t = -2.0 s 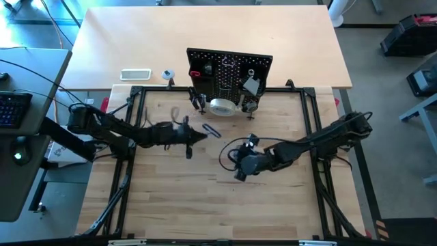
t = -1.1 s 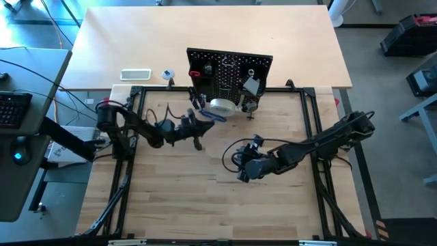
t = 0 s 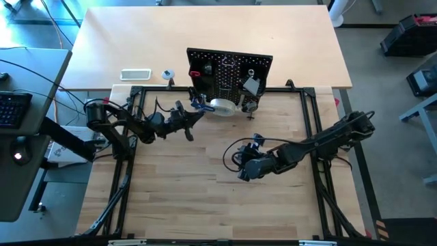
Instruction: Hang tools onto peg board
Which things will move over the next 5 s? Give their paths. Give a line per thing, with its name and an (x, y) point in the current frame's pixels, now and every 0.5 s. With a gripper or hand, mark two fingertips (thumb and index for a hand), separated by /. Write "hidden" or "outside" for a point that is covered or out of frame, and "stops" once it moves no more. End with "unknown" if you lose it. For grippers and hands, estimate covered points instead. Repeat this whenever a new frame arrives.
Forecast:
robot's left gripper: (204, 114)/(204, 114) (202, 110)/(202, 110) (201, 108)/(201, 108) (201, 107)/(201, 108) (200, 107)/(201, 109) (198, 104)/(201, 109) (198, 104)/(202, 110) (200, 106)/(202, 111) (199, 106)/(203, 114) (190, 110)/(195, 118) (187, 115)/(191, 123)

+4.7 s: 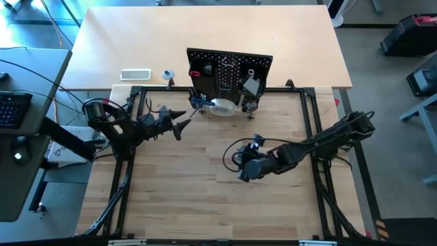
robot's left gripper: (187, 112)/(191, 120) (189, 118)/(192, 127) (190, 123)/(192, 134) (185, 124)/(188, 135) (176, 120)/(179, 130) (169, 121)/(172, 130) (171, 126)/(173, 136) stops
robot's right gripper: (235, 157)/(237, 150) (244, 156)/(247, 149) (250, 155)/(251, 148) (268, 149)/(268, 142) (273, 146)/(274, 139) (273, 145)/(274, 138) (273, 142)/(274, 136) (272, 138)/(273, 134) stops

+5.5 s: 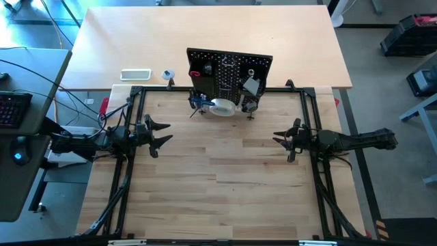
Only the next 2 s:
human hand: outside outside outside (3, 152)/(11, 147) (5, 143)/(16, 139)

